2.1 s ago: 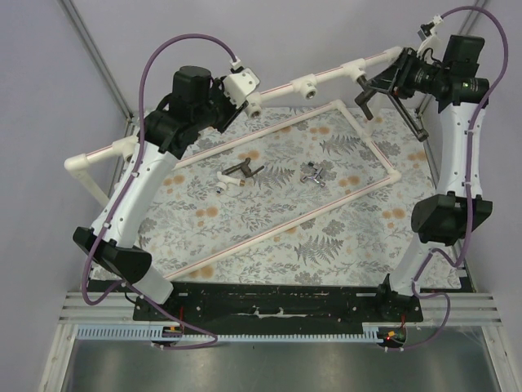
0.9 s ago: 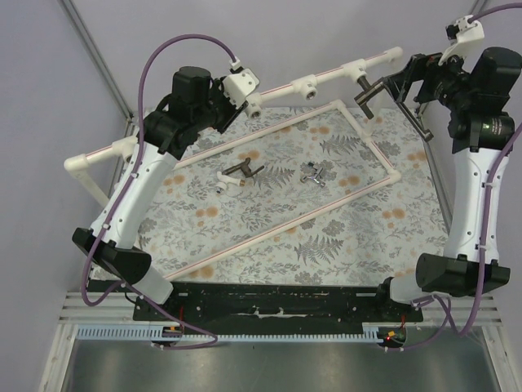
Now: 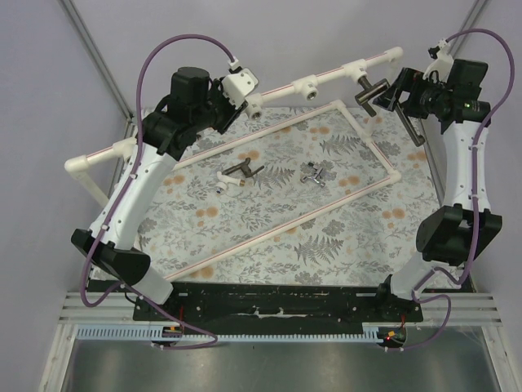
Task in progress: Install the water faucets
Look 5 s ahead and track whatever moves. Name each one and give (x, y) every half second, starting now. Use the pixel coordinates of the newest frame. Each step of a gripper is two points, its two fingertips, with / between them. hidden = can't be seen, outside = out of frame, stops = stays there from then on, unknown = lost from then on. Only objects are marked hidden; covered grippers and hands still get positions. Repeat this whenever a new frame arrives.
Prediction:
dark metal long-spout faucet: (388, 108) (384, 108) (383, 108) (382, 108) (378, 105) (372, 101) (369, 97) (378, 94) (378, 99) stops
right gripper: (376, 97)/(386, 109) (387, 96)/(397, 111) (389, 109)/(396, 132) (394, 92)/(383, 129) (393, 79)/(373, 114) (384, 81)/(364, 101) (376, 82)/(357, 91) (378, 83)/(362, 97) (390, 79)/(377, 103) (396, 82)/(392, 109) (407, 94)/(406, 118)

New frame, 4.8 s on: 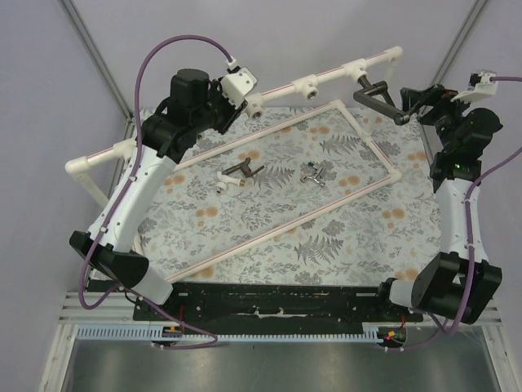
dark metal long-spout faucet: (379, 100) (378, 102) (378, 105) (378, 108) (376, 98) (375, 90) (372, 115) (373, 116) (378, 110) (376, 113) (375, 114)
right gripper: (402, 89)/(405, 114) (413, 100)/(408, 124) (388, 89)/(380, 110) (358, 81)/(347, 99) (362, 81)/(353, 97) (365, 80)/(359, 95) (365, 83)/(356, 98) (380, 80)/(381, 98) (389, 87)/(394, 93) (386, 110)/(392, 119) (403, 87)/(411, 110)

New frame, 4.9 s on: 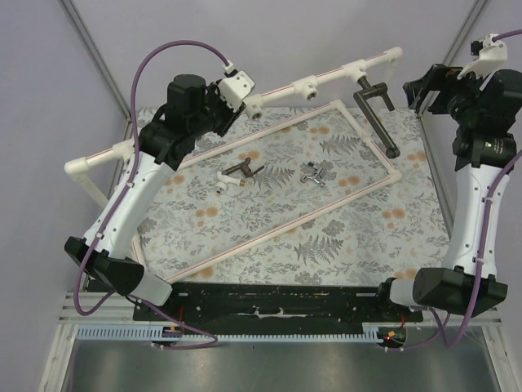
dark metal long-spout faucet: (375, 114) (374, 115) (372, 116) (370, 115) (367, 114) (365, 113) (365, 114) (365, 116) (365, 116) (360, 114) (371, 97)
right gripper: (404, 86)/(412, 109) (395, 92)/(402, 117) (387, 97)/(393, 126) (380, 99)/(387, 125) (376, 97)/(383, 118) (371, 95)/(379, 111) (368, 100)/(376, 119) (366, 107)/(374, 132) (368, 104)/(373, 127) (369, 94)/(370, 119) (375, 83)/(359, 100)

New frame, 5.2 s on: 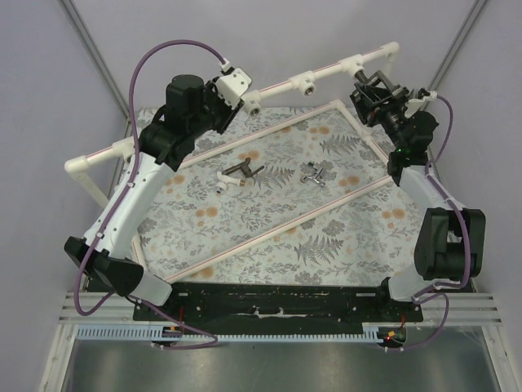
dark metal long-spout faucet: (378, 88) (392, 86) (393, 87) (393, 89) (394, 90) (392, 95) (388, 110) (388, 110) (383, 112) (376, 115) (371, 117)
right gripper: (378, 79)/(354, 91) (372, 84)/(355, 98) (384, 92)/(376, 110) (397, 98)/(400, 119) (410, 69)/(408, 94) (394, 76)/(390, 92) (392, 91)/(387, 108) (399, 91)/(399, 114) (392, 89)/(395, 107) (391, 89)/(395, 100) (390, 85)/(397, 92)

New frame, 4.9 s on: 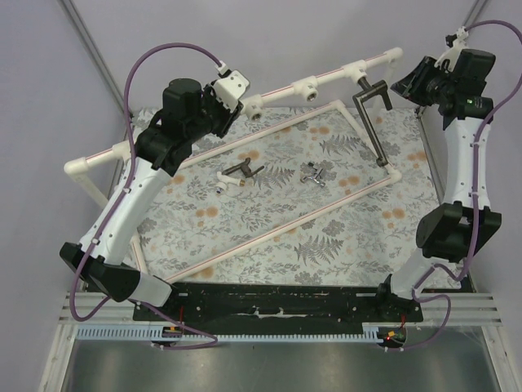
dark metal long-spout faucet: (371, 117) (371, 116) (371, 109) (376, 105) (378, 103) (379, 103) (381, 103) (384, 106) (386, 113) stops
right gripper: (391, 87)/(396, 93) (387, 75)/(400, 89) (380, 96)/(385, 106) (393, 98)/(398, 110) (388, 78)/(394, 94) (379, 67)/(385, 86) (377, 77)/(380, 94) (377, 84)/(383, 96) (383, 95)/(388, 104) (393, 97)/(400, 113) (363, 95)/(373, 120)

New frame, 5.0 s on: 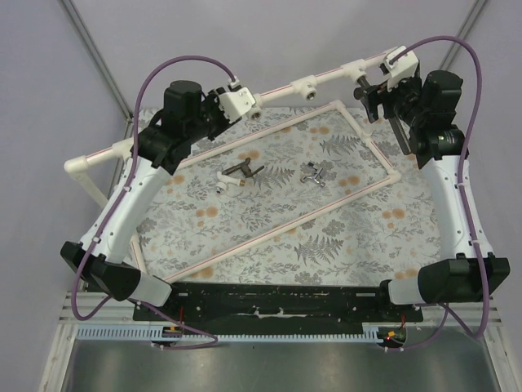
dark metal long-spout faucet: (383, 114) (379, 114) (370, 119) (372, 117) (374, 115) (374, 115) (373, 116) (370, 118) (371, 117) (391, 101) (393, 104)
right gripper: (361, 95)/(371, 121) (356, 95)/(371, 124) (361, 101)/(371, 117) (377, 93)/(376, 111) (393, 84)/(381, 104) (382, 92)/(373, 113) (357, 103)/(357, 128) (355, 101)/(360, 128) (358, 109)/(366, 119) (385, 90)/(395, 100) (415, 70)/(427, 85)

